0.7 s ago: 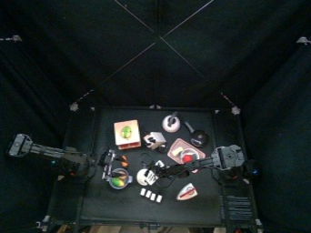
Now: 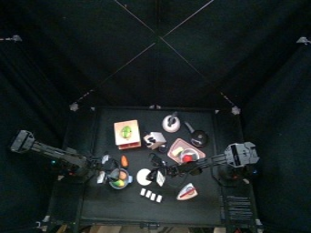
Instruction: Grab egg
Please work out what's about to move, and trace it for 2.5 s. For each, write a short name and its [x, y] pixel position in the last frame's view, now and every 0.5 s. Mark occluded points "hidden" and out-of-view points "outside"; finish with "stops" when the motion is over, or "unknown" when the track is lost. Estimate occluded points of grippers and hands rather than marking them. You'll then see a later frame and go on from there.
robot's right gripper: [149, 177] [153, 170] [154, 171] stops

